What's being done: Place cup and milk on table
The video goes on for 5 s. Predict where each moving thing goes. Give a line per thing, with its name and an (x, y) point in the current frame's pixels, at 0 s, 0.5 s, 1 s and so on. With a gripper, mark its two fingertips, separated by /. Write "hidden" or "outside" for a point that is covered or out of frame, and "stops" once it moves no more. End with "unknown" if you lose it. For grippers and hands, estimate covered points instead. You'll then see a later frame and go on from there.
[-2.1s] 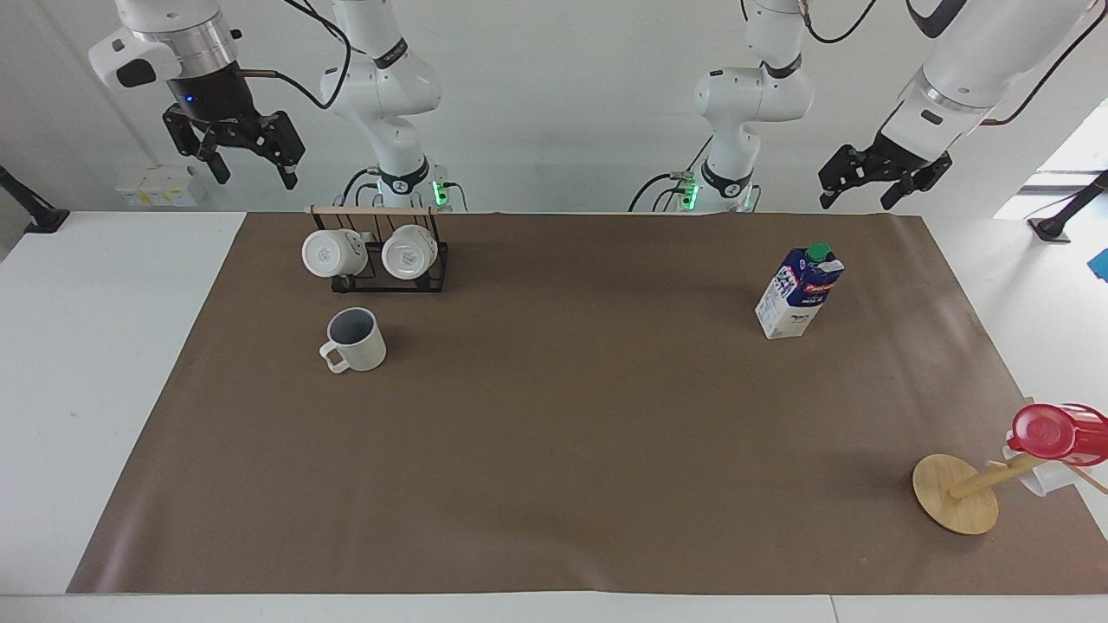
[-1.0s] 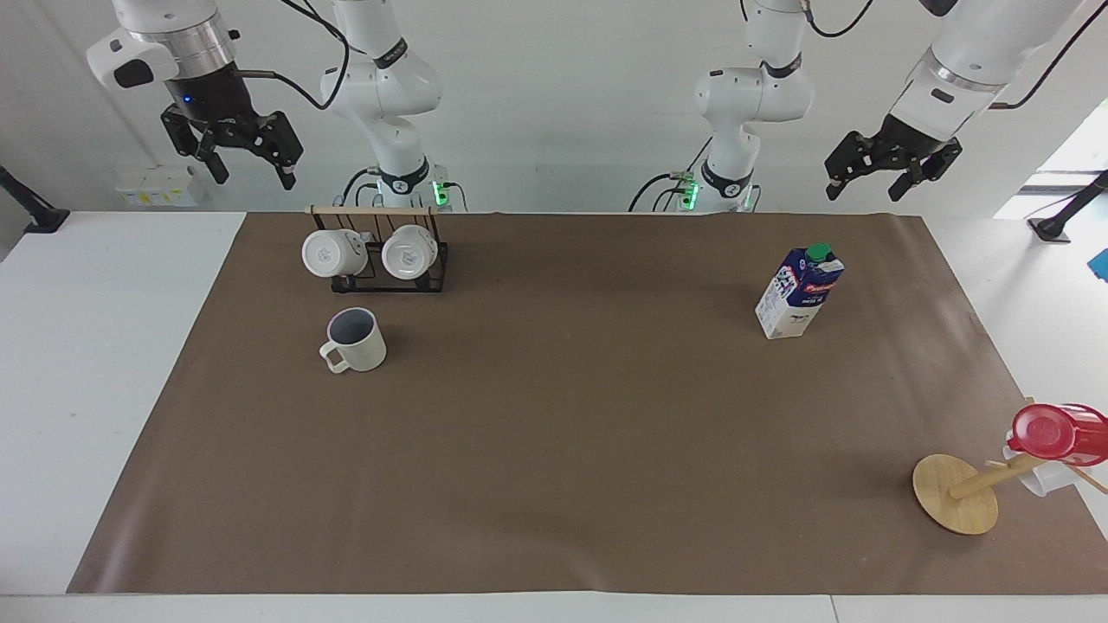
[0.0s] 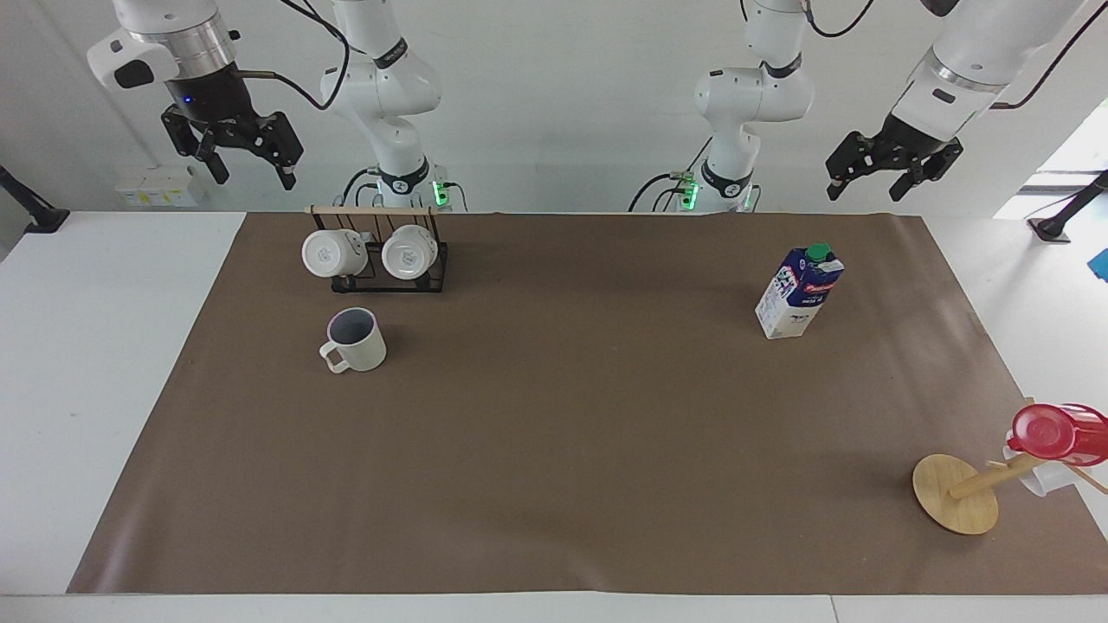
robot's right gripper: (225, 180)/(288, 186) (225, 179)/(288, 185) (237, 186)/(297, 192) (263, 230)/(320, 235) (316, 294)/(370, 300) (348, 326)/(397, 331) (354, 336)/(401, 342) (357, 343)/(394, 347) (367, 348)/(369, 348) (361, 352)/(363, 352) (361, 341)/(364, 341)

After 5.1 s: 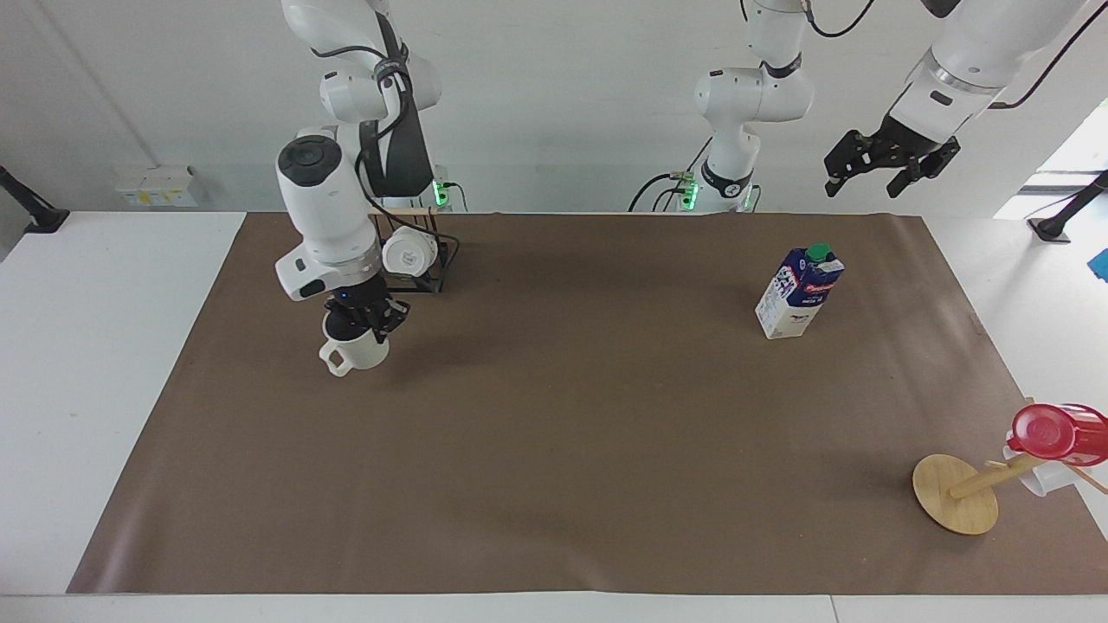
white mug with dark interior: (355, 341) (442, 323) (500, 315) (533, 320) (540, 327) (540, 333) stops
blue and white milk carton: (798, 292) (798, 292) (798, 292) (798, 292) (798, 292) (798, 292) (800, 291) (801, 291) (805, 291) (799, 282) (754, 267)
robot's left gripper: (833, 192)/(891, 192) (812, 216)/(865, 216) (802, 241)/(852, 242) (797, 259)/(846, 260) (787, 273)/(834, 275) (795, 274)/(840, 275) (799, 276)/(836, 276) (802, 276)/(829, 276) (810, 274)/(833, 274) (810, 265)/(832, 264) (759, 245)/(783, 244)
robot's right gripper: (378, 339)/(380, 340) (472, 324)/(475, 325) (526, 316)/(528, 317) (557, 322)/(559, 323) (560, 332)/(562, 332) (559, 336)/(561, 337) (554, 337)/(571, 342) (530, 315)/(578, 324) (486, 291)/(538, 297) (410, 273)/(464, 279) (349, 258)/(402, 265)

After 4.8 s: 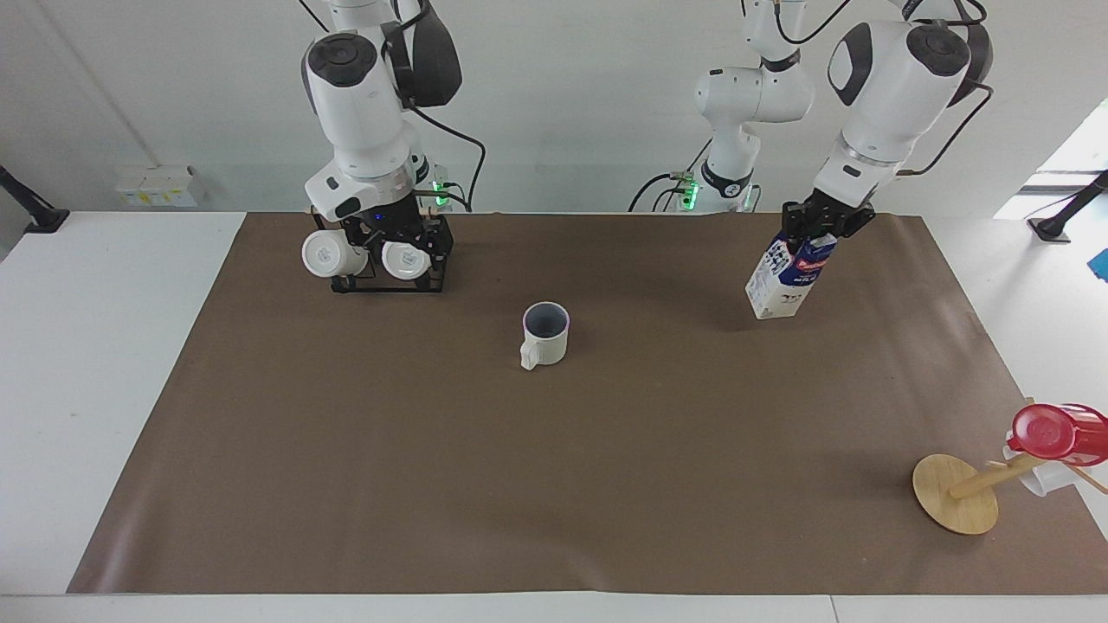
blue and white milk carton: (789, 272) (718, 261) (685, 267) (645, 287) (623, 308) stops
robot's left gripper: (792, 250)/(814, 250) (718, 237)/(741, 236) (682, 240)/(706, 239) (639, 270)/(663, 268) (616, 290)/(639, 288) (618, 299)/(640, 296) (612, 299)/(646, 295) (613, 275)/(663, 269) (686, 232)/(742, 231) (789, 220)/(849, 224) (815, 221)/(875, 222)
robot's right gripper: (378, 261)/(432, 267) (320, 257)/(372, 265) (262, 257)/(314, 263) (231, 247)/(289, 253) (209, 207)/(273, 212) (234, 195)/(300, 197) (241, 193)/(306, 194) stops

